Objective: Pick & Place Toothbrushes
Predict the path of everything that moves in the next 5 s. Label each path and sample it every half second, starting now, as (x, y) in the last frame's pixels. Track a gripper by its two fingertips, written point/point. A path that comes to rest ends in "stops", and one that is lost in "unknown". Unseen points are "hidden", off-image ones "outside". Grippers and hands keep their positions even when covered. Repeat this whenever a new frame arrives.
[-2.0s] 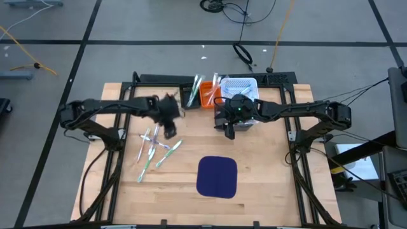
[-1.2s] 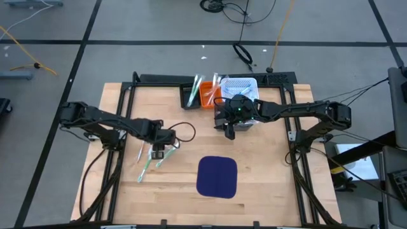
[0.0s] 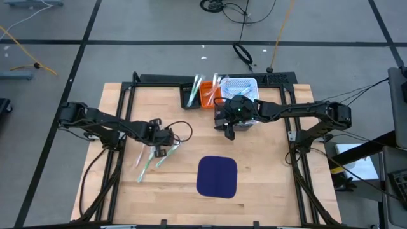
purple wrapped toothbrush: (156, 138) (174, 131) (186, 126) (198, 121) (205, 119) (211, 117) (217, 115) (229, 113) (230, 115) (230, 120) (231, 122)
purple wrapped toothbrush: (162, 141) (176, 129) hidden hidden hidden hidden (177, 127) stops
pink wrapped toothbrush: (141, 151) (153, 151) stops
robot's left gripper: (164, 139)/(164, 139) (183, 127)/(183, 127) (197, 121)/(197, 121) (203, 118)/(203, 118) (204, 118)/(204, 118) (201, 116)/(203, 120) (193, 115)/(195, 121) (183, 116)/(185, 122) (182, 116)/(184, 122) (181, 117)/(183, 123) (179, 119)/(181, 124)
robot's right gripper: (214, 127)/(214, 119) (211, 128)/(211, 119) (206, 125)/(206, 117) (204, 120)/(204, 112) (204, 118)/(204, 118) (206, 117)/(206, 117) (224, 113)/(224, 113) (239, 109)/(239, 109) (237, 112)/(237, 112) (235, 115)/(236, 113) (237, 107)/(243, 98)

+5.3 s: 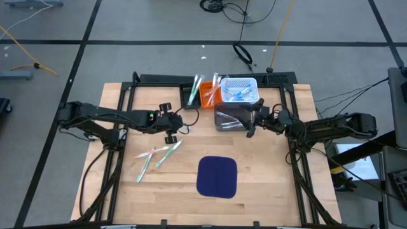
purple wrapped toothbrush: (177, 127) (177, 127) (177, 127) (178, 122) (194, 120) (206, 115) (217, 112) (225, 113) (225, 113) (224, 116) (231, 111)
robot's left gripper: (178, 119)/(178, 124) (175, 122)/(175, 127) (174, 123)/(174, 128) (176, 125)/(176, 125) (195, 122)/(195, 122) (206, 117)/(206, 118) (218, 115)/(218, 115) (223, 116)/(223, 117) (222, 115)/(222, 116) (212, 112)/(212, 114) (202, 124)/(202, 125)
robot's right gripper: (235, 114)/(238, 105) (234, 117)/(237, 108) (234, 118)/(237, 108) (233, 118)/(236, 109) (233, 118)/(235, 109) (231, 116)/(233, 106) (222, 117)/(223, 107) (220, 114)/(221, 107) (220, 111)/(220, 111) (224, 109)/(224, 108) (229, 108)/(229, 107)

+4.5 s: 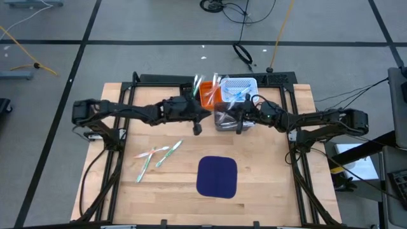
purple wrapped toothbrush: (224, 116) (231, 111) (238, 118) (241, 116) (241, 117) (239, 118) (238, 119) (237, 119) (237, 119) (237, 119) hidden
green wrapped toothbrush: (169, 153) (169, 153) (169, 153) (169, 153) (169, 153) (169, 153) (169, 153) (170, 152) (174, 143) (195, 129) (201, 123)
robot's left gripper: (212, 112)/(212, 114) (202, 124)/(202, 125) (202, 125)/(202, 127) (200, 126)/(200, 127) (194, 132)/(194, 133) (178, 142)/(179, 143) (169, 149)/(172, 152) (169, 150)/(171, 154) (175, 145)/(175, 145) (200, 126)/(200, 126) (209, 120)/(209, 120)
robot's right gripper: (224, 109)/(224, 108) (229, 108)/(229, 107) (226, 110)/(230, 104) (235, 98)/(242, 90) (244, 90)/(253, 83) (237, 99)/(244, 91) (235, 102)/(241, 94) (235, 102)/(241, 94) (234, 104)/(240, 96) (230, 116)/(231, 107) (216, 120)/(216, 110)

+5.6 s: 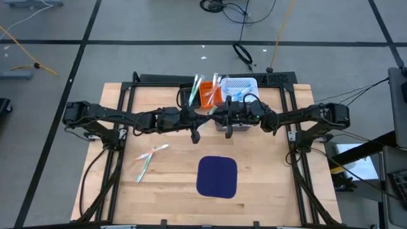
green wrapped toothbrush: (209, 116) (211, 107) (204, 100) (197, 93) (196, 93) (195, 93) (196, 95) stops
robot's left gripper: (209, 118)/(210, 118) (203, 115)/(205, 121) (185, 125)/(187, 130) (171, 132)/(173, 138) (163, 135)/(166, 141) (161, 136)/(164, 141) (165, 137)/(168, 142) (165, 137)/(168, 142) (165, 140)/(167, 145) (155, 142)/(158, 147) (157, 147)/(160, 151)
robot's right gripper: (208, 115)/(208, 114) (210, 105)/(210, 104) (199, 92)/(199, 91) (192, 86)/(192, 86) (192, 85)/(192, 85) (192, 86)/(194, 84) (189, 83)/(193, 80) (187, 73)/(192, 69) (184, 100)/(186, 94) (193, 133)/(192, 126) (206, 129)/(207, 122)

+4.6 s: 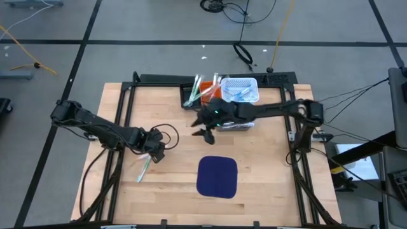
pink wrapped toothbrush: (152, 152) (153, 154) (154, 157) (154, 158) (153, 158) hidden hidden (184, 131) (197, 124) (205, 119) (207, 115)
robot's left gripper: (153, 143)/(157, 148) (158, 148)/(161, 153) (162, 153)/(165, 158) (163, 158)/(164, 163) (157, 158)/(157, 164) (157, 154)/(158, 160) (167, 145)/(168, 145) (195, 128)/(195, 129) (204, 120)/(204, 121) (210, 118)/(210, 119) (209, 114)/(210, 117)
robot's right gripper: (194, 135)/(193, 127) (209, 128)/(210, 120) (212, 127)/(213, 120) (212, 127)/(213, 119) (212, 127)/(213, 119) (212, 127)/(213, 119) (212, 127)/(213, 120) (209, 127)/(210, 119) (209, 120)/(210, 111) (207, 118)/(207, 112) (207, 113)/(207, 113)

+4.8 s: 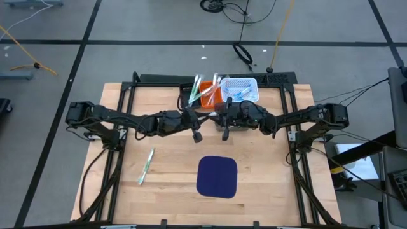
pink wrapped toothbrush: (207, 118) (207, 110) (213, 93) (213, 90) (210, 91) (211, 93) (213, 95) stops
robot's left gripper: (209, 114)/(210, 117) (203, 108)/(204, 111) (198, 111)/(200, 113) (199, 121)/(200, 123) (195, 125)/(196, 128) (194, 127)/(195, 130) (184, 130)/(185, 133) (168, 153)/(169, 155) (151, 164)/(153, 165) (145, 162)/(148, 163) (145, 163)/(148, 164)
robot's right gripper: (207, 116)/(207, 115) (209, 106)/(209, 106) (216, 85)/(216, 84) (215, 82)/(216, 82) (208, 84)/(208, 84) (208, 83)/(211, 80) (208, 75)/(214, 70) (202, 105)/(205, 96) (203, 119)/(205, 110) stops

